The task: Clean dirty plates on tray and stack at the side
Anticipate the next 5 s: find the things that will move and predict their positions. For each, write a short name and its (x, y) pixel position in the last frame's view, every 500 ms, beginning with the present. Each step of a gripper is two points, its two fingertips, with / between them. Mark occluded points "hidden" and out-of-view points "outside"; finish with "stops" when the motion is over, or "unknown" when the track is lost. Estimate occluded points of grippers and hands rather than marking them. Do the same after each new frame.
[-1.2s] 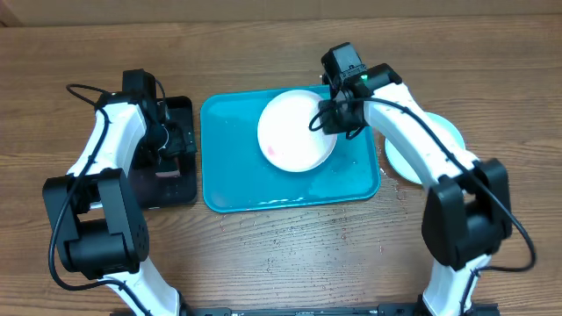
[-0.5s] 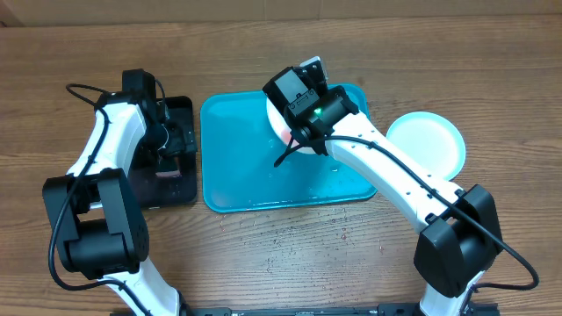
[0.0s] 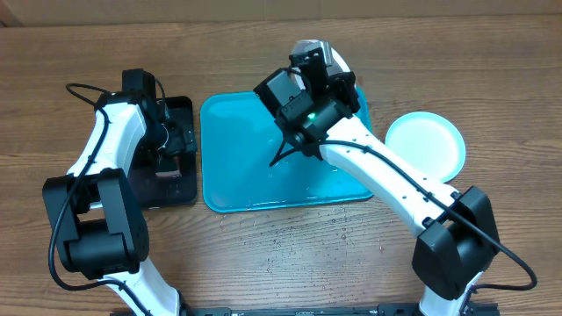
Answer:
white plate: (321, 77) (321, 72) (364, 88) (403, 110) (425, 131) (424, 144) stops
robot's left gripper: (155, 162)/(193, 150) (155, 162)/(193, 150) (155, 162)/(193, 150) (155, 162)/(193, 150) (155, 162)/(193, 150) (154, 161)/(192, 148) (155, 142)/(196, 130) (153, 176)/(197, 168) (149, 186)/(195, 180) (152, 187)/(197, 180) (155, 189)/(200, 182)
robot's right gripper: (355, 80)/(355, 80) (352, 77)/(352, 77) (409, 87)/(409, 87) (471, 131)/(471, 131) (452, 160)/(452, 160) (430, 140)/(462, 167) (379, 123)/(418, 132) (393, 130)/(436, 136) (406, 144)/(453, 149) (402, 145)/(448, 151) (421, 129)/(472, 129)

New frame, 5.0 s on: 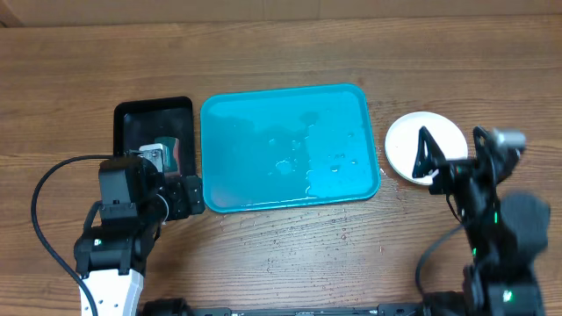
robot's left gripper: (156, 190)/(200, 182) (160, 193)/(203, 185) (164, 197)/(205, 188) (165, 199)/(206, 190) (164, 199)/(206, 190) (151, 177)/(196, 173) (145, 175)/(194, 176) (157, 184)/(203, 187) stops
robot's right gripper: (423, 131)/(475, 130) (422, 161)/(472, 157) (408, 176)/(453, 176) stops

